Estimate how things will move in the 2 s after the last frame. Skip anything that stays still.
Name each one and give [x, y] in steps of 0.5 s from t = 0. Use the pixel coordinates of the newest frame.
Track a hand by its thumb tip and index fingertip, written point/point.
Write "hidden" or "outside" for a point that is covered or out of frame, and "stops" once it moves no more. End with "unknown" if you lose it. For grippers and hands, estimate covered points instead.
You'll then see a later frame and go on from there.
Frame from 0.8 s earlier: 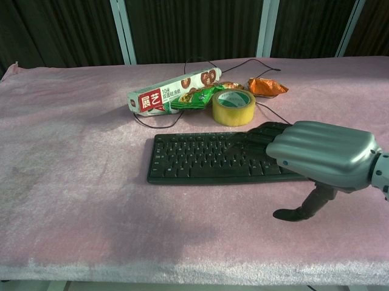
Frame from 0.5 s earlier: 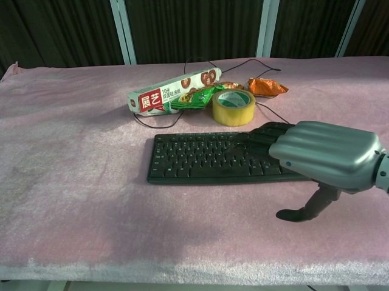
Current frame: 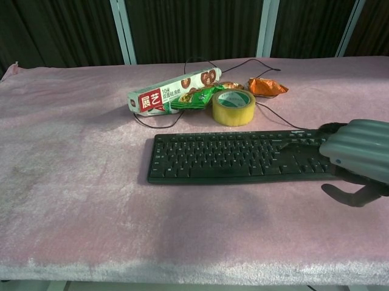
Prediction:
five-fingered robot hand: [323, 187]/[280, 150] [328, 186]/[288, 157] [330, 189]/[288, 164] [327, 189]/[284, 164] [326, 182]/[287, 156]

